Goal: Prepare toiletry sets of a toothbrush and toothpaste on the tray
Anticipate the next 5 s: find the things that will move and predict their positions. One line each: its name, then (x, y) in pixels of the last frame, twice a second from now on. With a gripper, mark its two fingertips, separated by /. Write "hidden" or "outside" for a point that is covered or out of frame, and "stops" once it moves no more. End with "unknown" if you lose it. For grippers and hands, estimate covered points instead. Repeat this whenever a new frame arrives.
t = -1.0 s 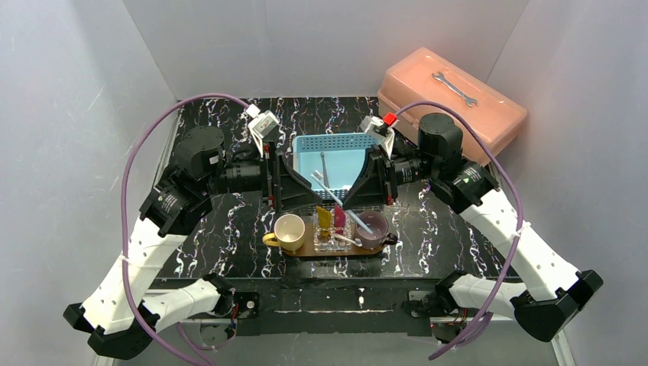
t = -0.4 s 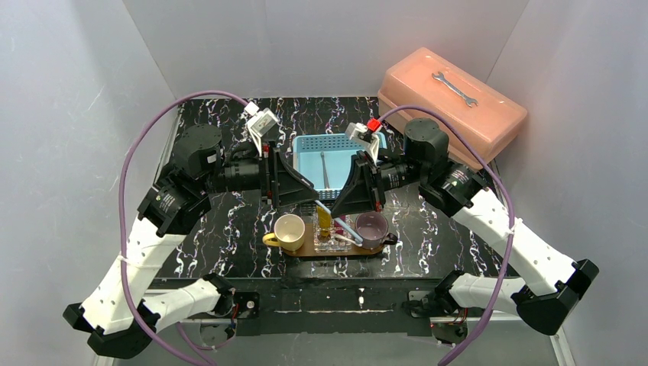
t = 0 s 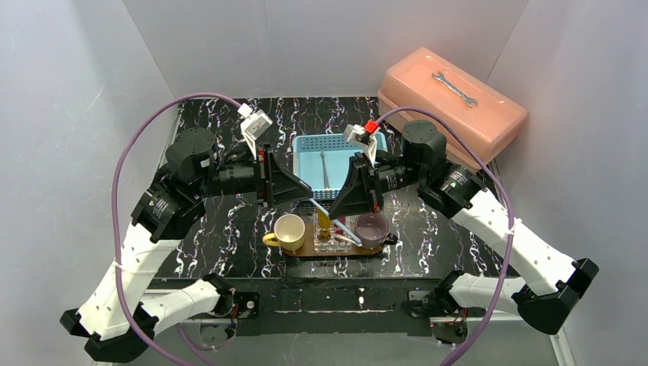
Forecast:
light blue toothbrush: (335, 220) (334, 222) (326, 227) (316, 232) (311, 234) (315, 229) (318, 224) hidden hidden hidden hidden
robot's left gripper: (310, 190)/(311, 193) (309, 193)/(309, 194) (304, 197)/(304, 197) (296, 200)/(296, 201) (306, 216)/(307, 216) (312, 212)/(312, 212) (317, 212)/(318, 212) (321, 218)/(322, 218) stops
robot's right gripper: (328, 212)/(328, 212) (327, 215)/(327, 214) (328, 220)/(328, 210) (331, 211)/(336, 200) (340, 199)/(349, 188) (345, 196)/(355, 186) (345, 198)/(355, 188) stops

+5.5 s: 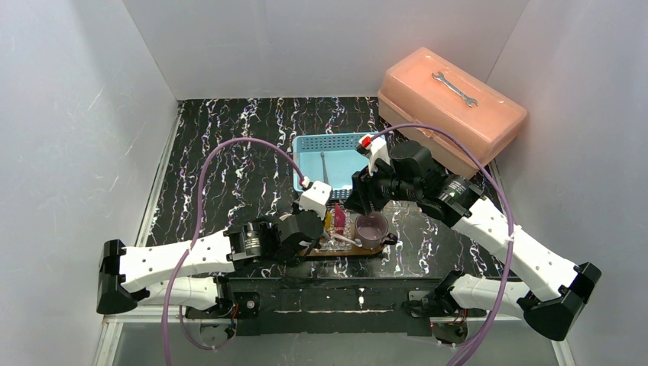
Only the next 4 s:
robot's left gripper: (324, 221)/(325, 222) (322, 225)/(326, 228) (318, 226)/(326, 232) (309, 206)/(333, 223) (286, 181)/(318, 199) (251, 167)/(284, 176) (232, 174)/(265, 178) (228, 187)/(260, 190) (224, 201)/(255, 204)
robot's right gripper: (344, 203)/(355, 192) (344, 205)/(356, 194) (345, 206)/(357, 195) (346, 201)/(365, 187) (353, 176)/(378, 162) (390, 141)/(417, 138) (399, 153)/(429, 148) (406, 166)/(436, 161) (411, 170)/(442, 167)

